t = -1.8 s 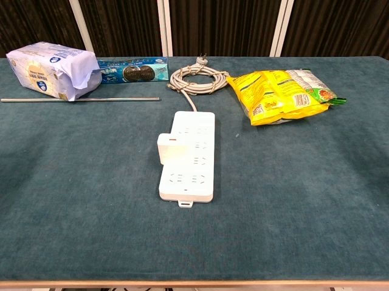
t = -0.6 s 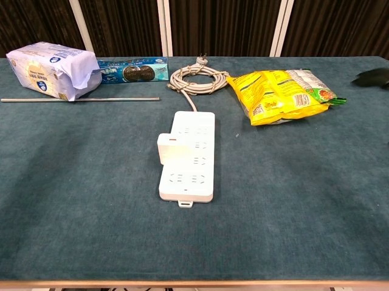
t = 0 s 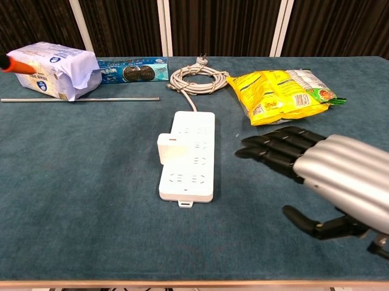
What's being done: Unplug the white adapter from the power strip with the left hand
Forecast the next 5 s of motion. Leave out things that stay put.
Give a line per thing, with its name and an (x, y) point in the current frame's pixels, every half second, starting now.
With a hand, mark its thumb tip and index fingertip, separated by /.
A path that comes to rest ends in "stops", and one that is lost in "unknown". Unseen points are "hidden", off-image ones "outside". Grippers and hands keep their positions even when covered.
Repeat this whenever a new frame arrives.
left hand: (35, 72)/(46, 0) (75, 84)/(102, 12) (101, 103)/(131, 45) (123, 117)/(153, 71) (136, 124)/(163, 81) (151, 135)/(178, 93) (172, 145)/(194, 106) (178, 148)/(195, 112) (174, 156)/(189, 125) (171, 162)/(184, 135) (171, 164)/(183, 141)
right hand: (284, 209)/(236, 153) (247, 225)/(201, 175) (236, 230)/(192, 184) (230, 233)/(188, 188) (229, 237)/(187, 193) (228, 241)/(186, 197) (231, 242)/(189, 198) (232, 243)/(190, 199) (234, 243)/(192, 198) stops

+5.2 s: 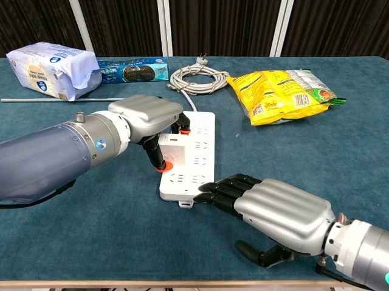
white adapter: (173, 149) (174, 149) (175, 150) (174, 149) (174, 148) (173, 149) (177, 148) (173, 148) (175, 147) (183, 146) (185, 145)
left hand: (171, 165)/(184, 142) (174, 165)/(184, 145) (175, 165)/(185, 146) (175, 165)/(184, 145) (175, 164)/(184, 144) (174, 164)/(182, 144) (176, 163)/(186, 142) (174, 162)/(183, 142) (175, 161)/(183, 141) (180, 158)/(189, 139) (180, 156)/(188, 136)
right hand: (236, 244)/(193, 199) (236, 243)/(194, 199) (237, 243)/(194, 199) (237, 244)/(195, 199) (235, 245)/(194, 199) (233, 245)/(192, 199) (232, 246)/(191, 201) (230, 248)/(190, 203) (229, 250)/(189, 204) (229, 251)/(189, 206) (230, 252)/(189, 207)

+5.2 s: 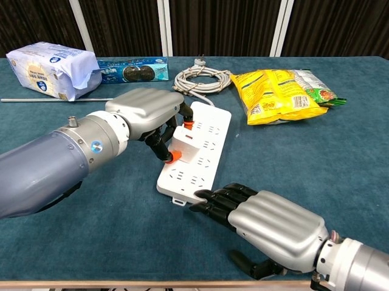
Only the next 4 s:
white adapter: (185, 144) (174, 145) (185, 142) (175, 135) (188, 117) (159, 104) (123, 104) (96, 116) (83, 126)
left hand: (180, 155)/(188, 135) (168, 155)/(174, 136) (179, 150)/(186, 131) (170, 143)/(176, 124) (181, 125)/(187, 105) (152, 112)/(157, 92) (117, 112)/(122, 93) (89, 123)/(94, 105) (77, 133)/(80, 116)
right hand: (230, 253)/(190, 208) (229, 252)/(187, 209) (229, 254)/(188, 209) (228, 255)/(186, 211) (229, 255)/(187, 210) (232, 237)/(190, 191) (255, 178)/(219, 130) (303, 134)/(272, 84) (324, 125)/(295, 75)

